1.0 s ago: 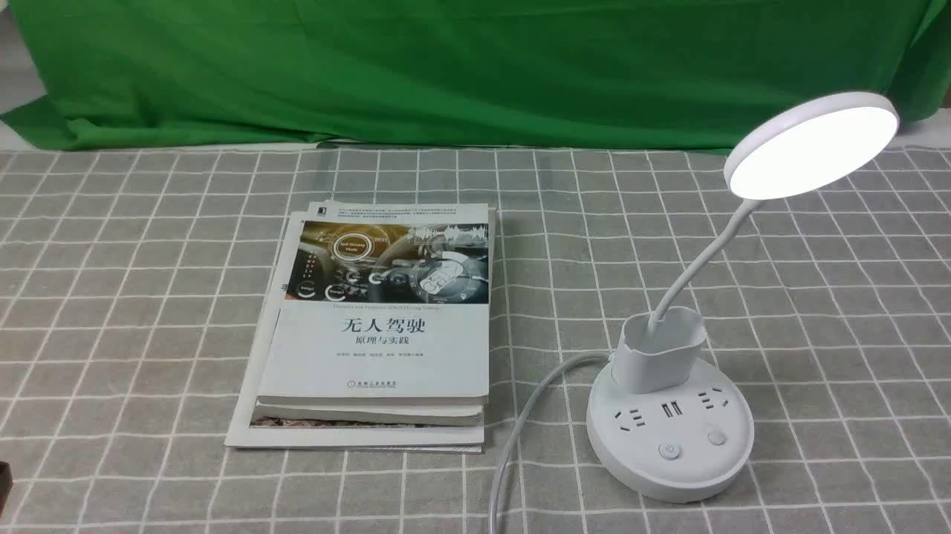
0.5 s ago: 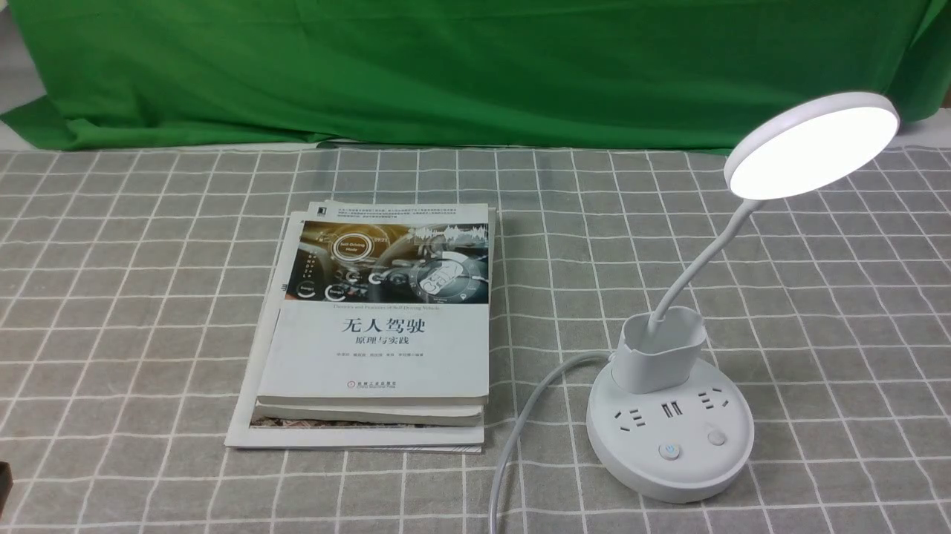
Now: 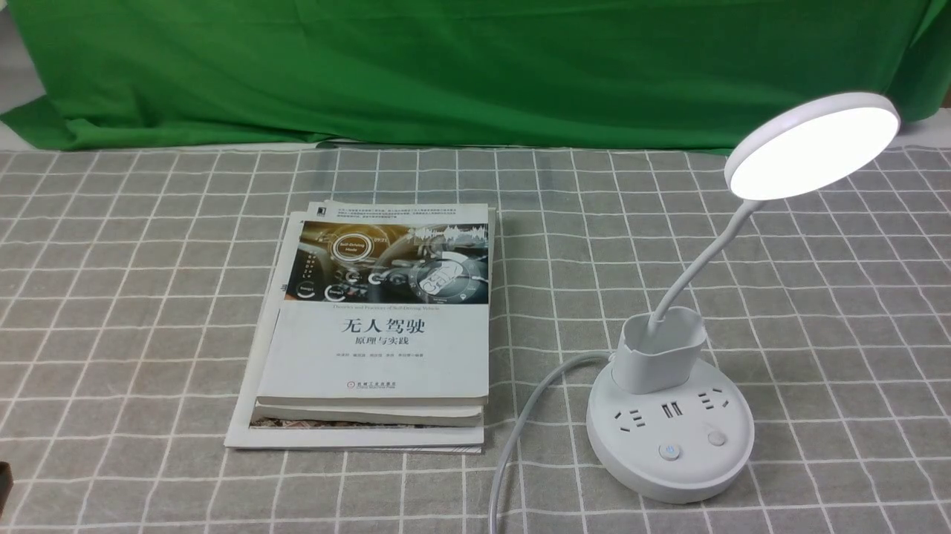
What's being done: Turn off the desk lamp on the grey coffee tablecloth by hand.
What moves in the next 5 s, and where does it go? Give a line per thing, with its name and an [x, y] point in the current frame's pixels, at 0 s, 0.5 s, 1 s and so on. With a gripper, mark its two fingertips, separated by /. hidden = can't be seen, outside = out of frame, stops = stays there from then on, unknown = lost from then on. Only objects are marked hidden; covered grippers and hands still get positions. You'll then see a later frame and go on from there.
robot's right gripper: outside outside outside [828, 398]/[839, 398] [735, 418]/[745, 417] [717, 436]/[727, 435] [721, 396]/[731, 395] [714, 431]/[725, 429] [712, 407]/[724, 406] [715, 417]/[727, 416] [719, 407]/[733, 406]

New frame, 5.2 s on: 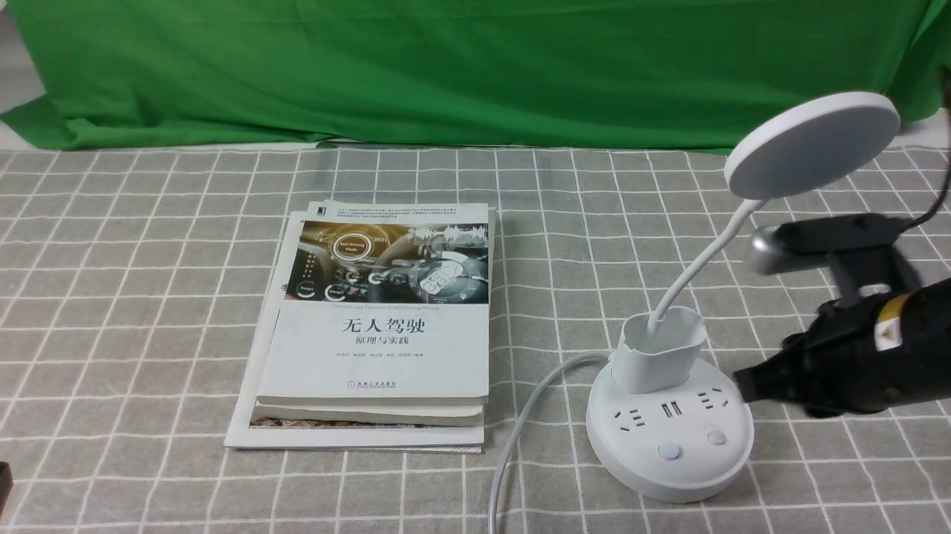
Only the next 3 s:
robot's right gripper: [778, 384]/[789, 381] outside outside outside outside outside outside

